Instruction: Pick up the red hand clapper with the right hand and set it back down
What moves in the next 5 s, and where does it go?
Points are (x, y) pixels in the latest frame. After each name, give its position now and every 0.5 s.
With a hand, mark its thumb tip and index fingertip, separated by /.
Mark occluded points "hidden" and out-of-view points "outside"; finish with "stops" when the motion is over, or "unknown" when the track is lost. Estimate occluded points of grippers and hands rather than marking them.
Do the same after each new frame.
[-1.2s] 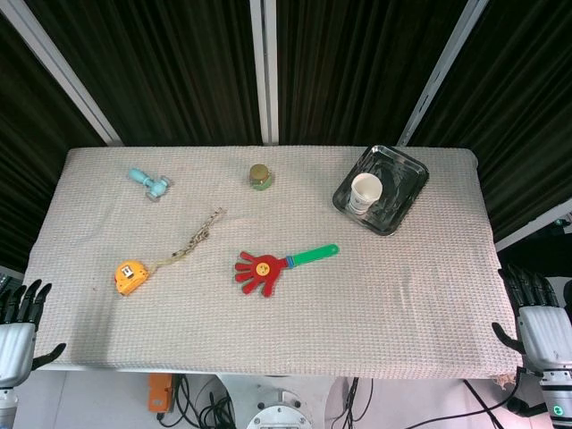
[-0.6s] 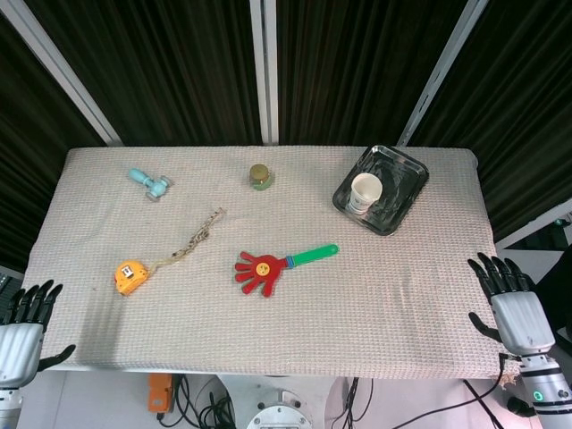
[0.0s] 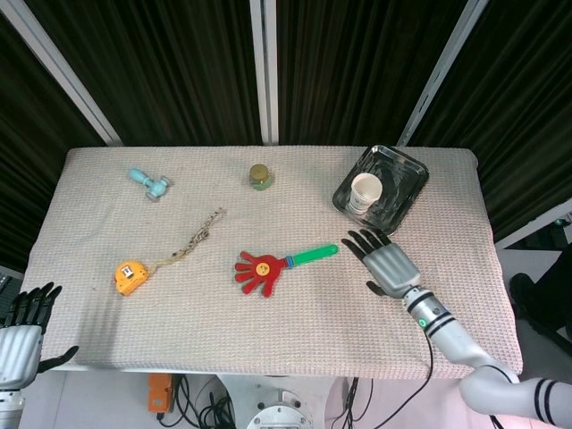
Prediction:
red hand clapper with green handle: (280, 266) (280, 266) (280, 266) (280, 266) (280, 265) (276, 266) (272, 264) (280, 245) (290, 220) (294, 240) (300, 245)
left robot hand: (78, 347)/(61, 286) (78, 348)/(61, 288) (74, 349)/(56, 289) (70, 349)/(50, 289) (68, 350)/(46, 290) (68, 351)/(46, 290) (71, 351)/(49, 290) stops
right robot hand: (367, 282)/(342, 240) (305, 281)/(280, 241) (293, 276)/(273, 243) (286, 272)/(272, 247) (284, 269)/(273, 248) (280, 269)/(272, 252) (277, 267)/(271, 254) (287, 251)/(285, 237) (298, 233)/(299, 214) (298, 245)/(295, 231) (303, 248)/(299, 234)

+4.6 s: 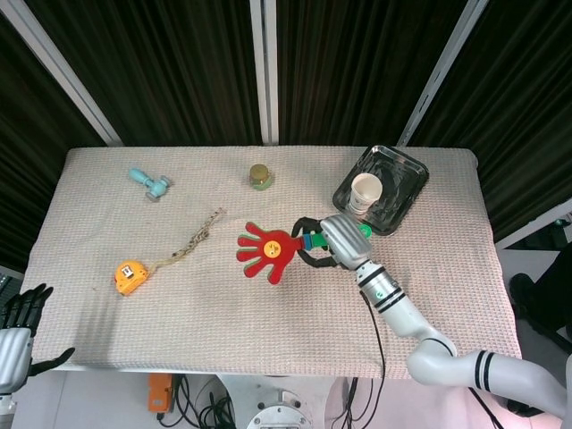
red hand clapper with green handle: (294, 247) (302, 244) (309, 218) (315, 219) (321, 240) (321, 214) (328, 195) (322, 218) (295, 249) (277, 264) (272, 269)
right robot hand: (298, 249)/(293, 236) (305, 248)/(300, 233) (317, 233)/(313, 212) (322, 233)/(318, 213) (324, 244)/(317, 231) (326, 226)/(325, 207) (331, 221)/(337, 195) (325, 234)/(326, 212) (299, 254)/(296, 239) (283, 269)/(282, 231) (281, 273)/(280, 212)

